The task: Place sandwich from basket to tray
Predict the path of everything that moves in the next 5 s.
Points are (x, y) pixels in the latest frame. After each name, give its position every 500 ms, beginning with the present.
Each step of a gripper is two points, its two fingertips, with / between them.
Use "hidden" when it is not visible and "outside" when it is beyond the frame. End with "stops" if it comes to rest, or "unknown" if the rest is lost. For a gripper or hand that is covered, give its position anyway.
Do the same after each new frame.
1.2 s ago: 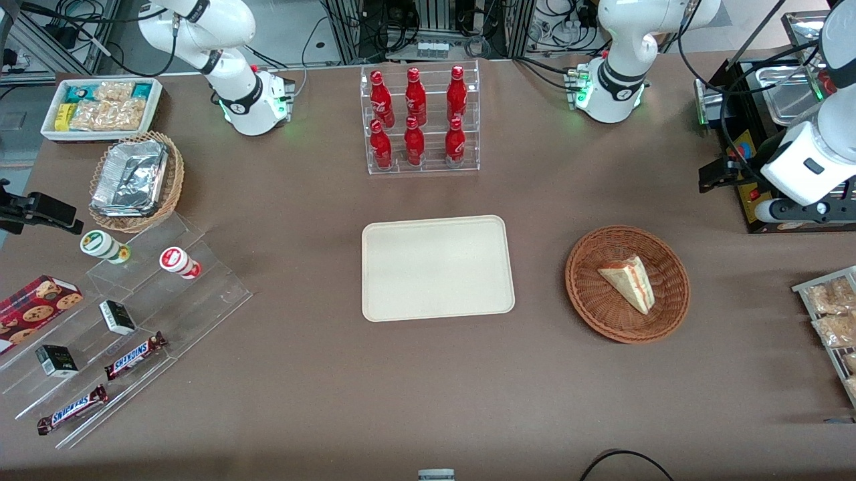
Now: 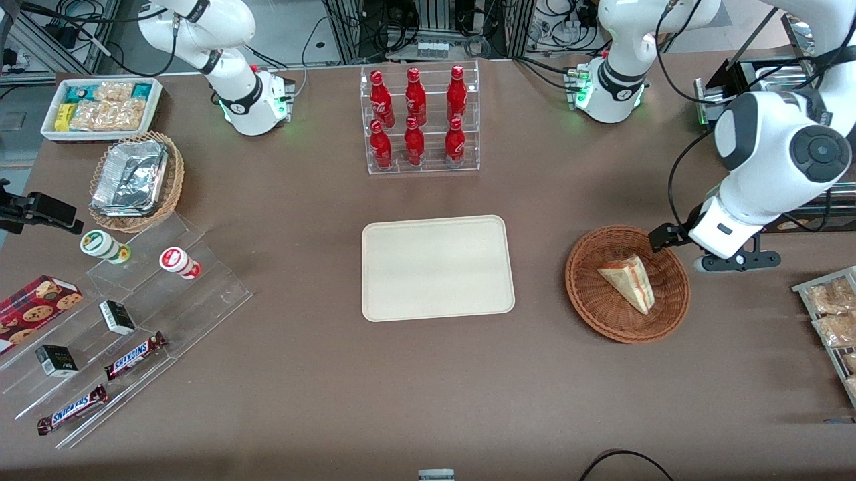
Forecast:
triangular sandwich: (630, 282) (630, 282) (630, 282) (630, 282) (630, 282) (630, 282) (630, 282) (574, 280) (513, 277) (452, 274) (439, 270)
gripper: (656, 248)/(699, 245) (645, 275)/(674, 253) (630, 283)/(653, 255) (624, 282)/(646, 255) (618, 284)/(640, 258) (619, 281)/(632, 264) (626, 273)/(631, 267) (582, 268)/(588, 264) (496, 261)/(503, 259) (437, 253)/(443, 251) (432, 251)/(438, 249)

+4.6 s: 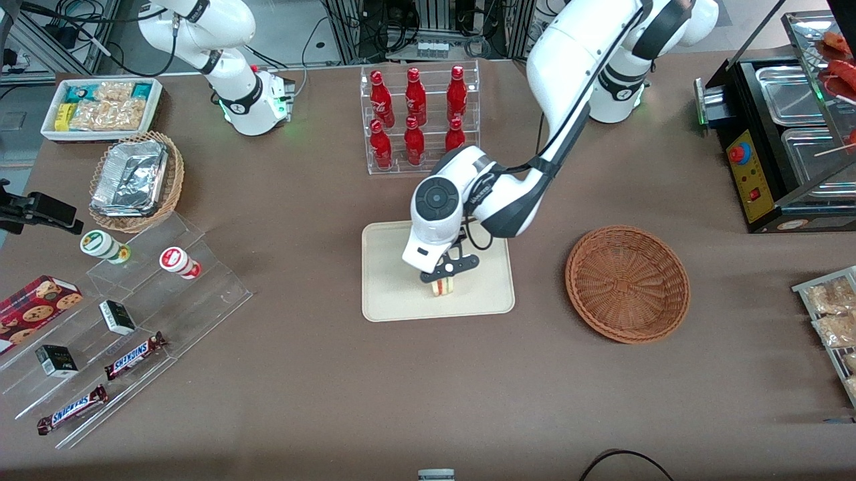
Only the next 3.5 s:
gripper: (433, 252)/(440, 250) (432, 251)/(438, 249) (427, 255)/(439, 250) (407, 255)/(442, 240) (439, 248)/(479, 232) (511, 259)/(553, 245) (610, 228)/(658, 226) (701, 172)/(754, 178)

